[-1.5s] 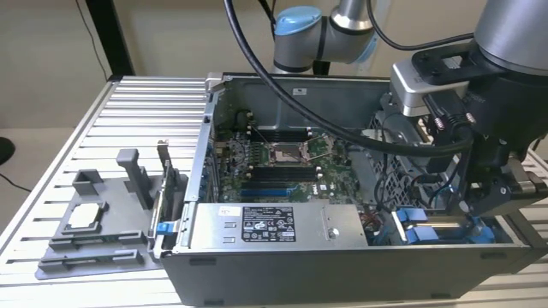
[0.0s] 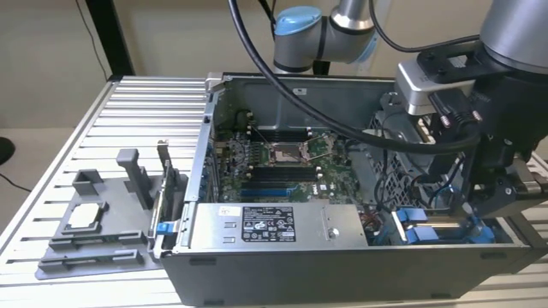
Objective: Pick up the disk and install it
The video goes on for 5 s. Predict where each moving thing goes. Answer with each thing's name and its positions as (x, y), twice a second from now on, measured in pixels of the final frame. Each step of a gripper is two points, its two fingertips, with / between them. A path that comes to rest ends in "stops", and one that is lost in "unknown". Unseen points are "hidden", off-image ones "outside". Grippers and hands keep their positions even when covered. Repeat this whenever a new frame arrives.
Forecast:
black robot gripper: (450, 219)/(429, 177) (450, 220)/(429, 178) (447, 220)/(426, 179) (447, 220)/(426, 179) (447, 220)/(426, 179) (447, 220)/(426, 179) (440, 211)/(422, 169) (432, 201)/(417, 158) (429, 200)/(415, 157) (428, 203)/(414, 160) (426, 206)/(413, 162)

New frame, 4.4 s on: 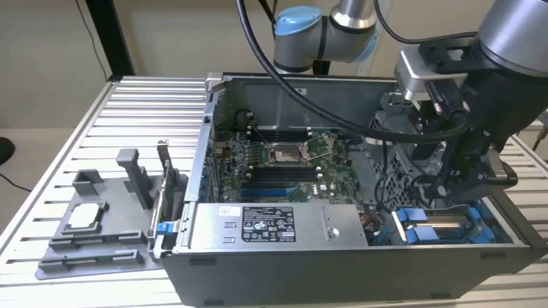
black robot gripper: (428, 203)/(414, 159) (426, 205)/(413, 162) (424, 207)/(411, 163) (421, 206)/(409, 163) (419, 206)/(407, 163) (417, 205)/(405, 163) (416, 204)/(404, 162) (415, 203)/(403, 162) (414, 201)/(405, 167) (413, 198)/(407, 175) (412, 197)/(409, 179)

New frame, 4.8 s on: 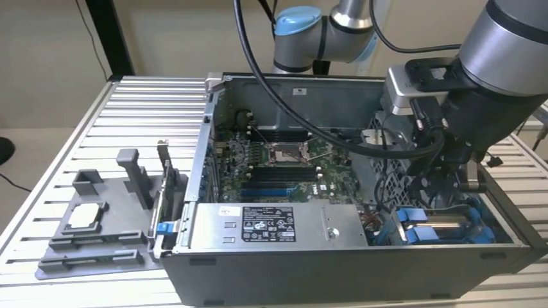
black robot gripper: (412, 197)/(408, 179) (412, 197)/(409, 180) (412, 196)/(409, 181) (413, 196)/(410, 182) (413, 194)/(411, 185) (413, 193)/(411, 187) (413, 193)/(411, 187) (413, 193)/(411, 187) (415, 195)/(413, 188) (418, 196)/(416, 189) (421, 198)/(418, 191)

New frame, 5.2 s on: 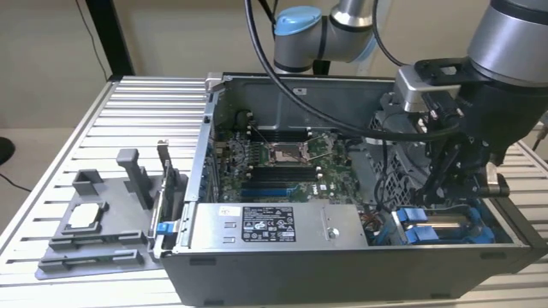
black robot gripper: (422, 198)/(420, 192) (429, 199)/(426, 192) (436, 200)/(432, 193) (442, 200)/(439, 193) (445, 200)/(442, 193) (445, 201)/(442, 194) (444, 202)/(441, 196) (445, 203)/(442, 196) (448, 204)/(444, 198) stops

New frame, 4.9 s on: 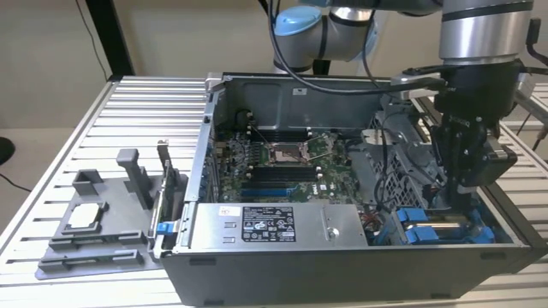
black robot gripper: (450, 205)/(447, 198) (449, 206)/(445, 199) (447, 206)/(444, 199) (446, 206)/(443, 199) (445, 206)/(442, 199) (443, 206)/(440, 199) (442, 206)/(439, 199) stops

